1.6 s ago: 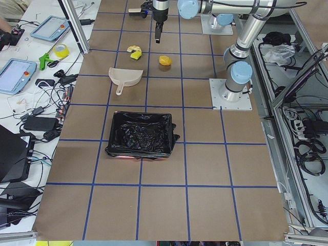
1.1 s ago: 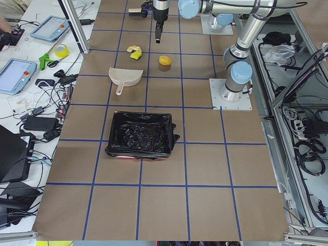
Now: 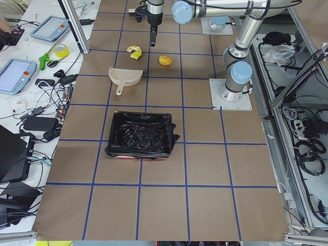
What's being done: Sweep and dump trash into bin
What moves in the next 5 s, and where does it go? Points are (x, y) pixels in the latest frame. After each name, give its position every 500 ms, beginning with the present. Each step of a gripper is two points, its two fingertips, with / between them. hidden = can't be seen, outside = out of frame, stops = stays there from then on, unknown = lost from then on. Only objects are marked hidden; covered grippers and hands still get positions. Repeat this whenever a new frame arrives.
hand brush with beige handle: (140, 11) (140, 11) (140, 11) (140, 11) (140, 11) (140, 11) (140, 11) (140, 11) (139, 15) (139, 26) (140, 37)
robot's left gripper: (154, 46)/(155, 36) (153, 50)/(148, 41) (153, 59)/(143, 51) (146, 68)/(133, 62) (139, 73)/(126, 68) (132, 78)/(119, 73) (129, 82)/(116, 79) (129, 86)/(115, 84) (126, 87)/(113, 86) (126, 88)/(113, 87) (122, 89)/(117, 89)
robot's right gripper: (154, 3)/outside (150, 9)/(148, 3) (150, 11)/(148, 5) (154, 10)/(152, 5) (156, 10)/(155, 5) (157, 11)/(156, 7) (157, 10)/(157, 8) (156, 8)/(156, 6) (157, 15)/(157, 13) (160, 29)/(161, 26) (157, 41)/(158, 38)

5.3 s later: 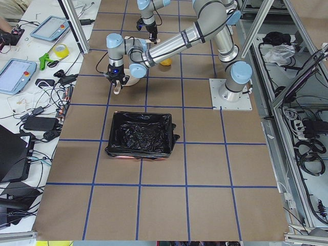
beige dustpan: (124, 78) (124, 81) (124, 83) (124, 83) (124, 83) (124, 83) (124, 83) (125, 83) (126, 82) (131, 82) (146, 80)
hand brush with beige handle: (140, 45) (139, 47) (137, 50) (136, 57) (135, 63) (135, 69) (136, 69) (136, 60) (135, 52) (138, 44) (147, 40)
yellow sponge piece: hidden hidden hidden hidden (128, 72) (126, 79) (125, 81) (126, 81) (126, 81) (130, 81) (144, 79)
pale curved bread piece: hidden hidden hidden hidden (129, 67) (128, 73) (128, 76) (128, 76) (128, 77) (132, 77) (145, 76)
robot's left gripper: (121, 88)/(116, 88) (119, 92)/(114, 91) (120, 93)/(115, 93) (120, 94)/(115, 93) (120, 94)/(115, 93) (120, 94)/(115, 93) (120, 94)/(115, 93) (120, 94)/(115, 93) (120, 92)/(116, 91) (130, 91)/(125, 90) (142, 89)/(137, 89)
robot's right gripper: (155, 45)/(156, 42) (153, 50)/(154, 48) (153, 54)/(154, 52) (153, 61)/(154, 59) (153, 66)/(154, 64) (151, 72)/(152, 69) (151, 75)/(152, 73) (151, 69)/(152, 67) (149, 52)/(150, 49) (155, 41)/(155, 39) (162, 38)/(162, 36)

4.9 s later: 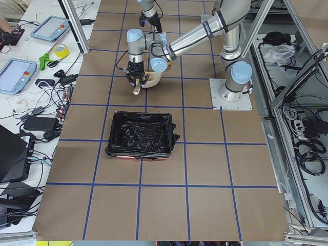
beige dustpan: (146, 80) (151, 78) (154, 78) (156, 79) (158, 79) (156, 79) (155, 79) (154, 79) stops
hand brush with beige handle: (147, 40) (151, 40) (155, 43) (159, 48) (162, 53) (160, 57) (158, 61) stops
yellow sponge piece: (143, 79) (148, 78) (151, 78) (153, 79) (154, 79) (153, 78) (152, 78) (151, 78) stops
pale curved bread piece: (145, 76) (150, 75) (153, 75) (155, 75) (156, 76) (155, 75) (154, 75) (153, 75) stops
orange bread roll: (165, 60) (165, 60) (165, 60) (165, 60) (165, 61) (164, 65) (164, 69) (163, 70) (162, 69) stops
robot's left gripper: (140, 90)/(136, 89) (150, 87)/(145, 87) (158, 87)/(153, 87) (160, 88)/(155, 88) (160, 89)/(155, 89) (160, 89)/(155, 89) (159, 89)/(154, 89) (158, 88)/(153, 89) (157, 88)/(152, 88) stops
robot's right gripper: (162, 38)/(162, 36) (167, 40)/(167, 37) (173, 45)/(174, 43) (179, 52)/(180, 49) (181, 59)/(182, 57) (180, 65)/(181, 63) (178, 69)/(179, 66) (176, 70)/(177, 68) (175, 71)/(175, 69) (175, 66)/(175, 63) (176, 64)/(176, 61)

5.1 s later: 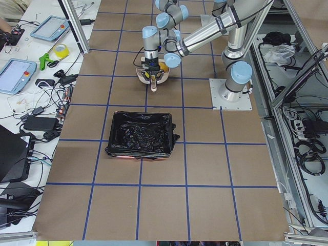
beige dustpan: (153, 77) (151, 75) (149, 72) (147, 70) (145, 70) (145, 77) (144, 84) (144, 92) (146, 107) (147, 120) (147, 132)
hand brush with beige handle: (156, 60) (156, 60) (153, 51) (148, 41) (145, 31) (142, 23) (140, 15) (138, 9) stops
pale curved bread piece: (152, 73) (149, 70) (147, 68) (145, 65) (143, 64) (142, 72) (140, 79) (140, 88) (144, 104) (144, 116) (142, 128)
orange bread roll: (162, 67) (160, 68) (158, 65) (157, 62) (156, 61) (156, 70) (155, 78) (156, 88) (158, 101) (157, 116) (156, 130)
robot's left gripper: (156, 86)/(151, 86) (154, 83)/(149, 83) (153, 82)/(149, 82) (153, 81)/(148, 81) (149, 77)/(144, 78) (142, 83)/(137, 83) (140, 95)/(134, 94) (143, 111)/(137, 110) (143, 124)/(136, 123) (137, 138)/(130, 136) (131, 149)/(125, 146)
robot's right gripper: (176, 64)/(177, 62) (177, 66)/(177, 63) (174, 60)/(174, 58) (169, 44)/(169, 41) (162, 28)/(162, 25) (156, 12)/(156, 10) (154, 7)/(154, 5) (155, 8)/(155, 6) (156, 9)/(155, 7) (153, 9)/(153, 6) (151, 4)/outside

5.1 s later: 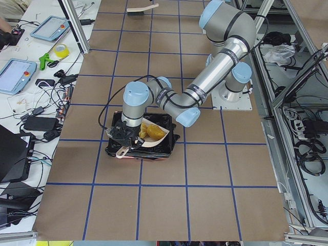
beige dustpan: (147, 134) (141, 133) (136, 133) (131, 132) (129, 134) (126, 136) (123, 135) (119, 134) (116, 129) (113, 126) (113, 120)
yellow sponge piece: hidden hidden hidden (128, 120) (128, 121) (129, 122) (130, 124) (131, 126) (130, 126) hidden hidden
pale curved bread piece: (142, 130) (139, 129) (135, 127) (132, 126) (136, 127) (140, 128) (144, 128) (148, 128) stops
robot's left gripper: (130, 150)/(124, 146) (123, 152)/(118, 148) (114, 138)/(109, 134) (109, 134)/(105, 129) (108, 134)/(104, 129) (103, 132)/(100, 127) (99, 128)/(96, 123) (97, 126)/(94, 121) (93, 117)/(91, 113) (90, 110)/(88, 106) (91, 107)/(89, 103)
robot's right gripper: (151, 2)/outside outside outside outside outside outside outside outside outside outside outside

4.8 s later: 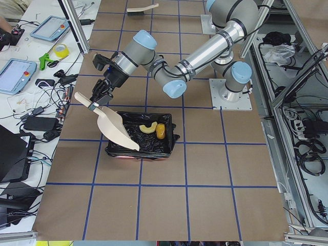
beige dustpan: (112, 125) (115, 112) (119, 99) (123, 85) (128, 71) (129, 69) (128, 74) (127, 78) stops
robot's left gripper: (90, 109)/(89, 105) (94, 101)/(92, 97) (100, 90)/(97, 86) (109, 80)/(105, 76) (119, 75)/(114, 73) (124, 79)/(118, 77) (125, 85)/(120, 84) (126, 88)/(121, 88) stops

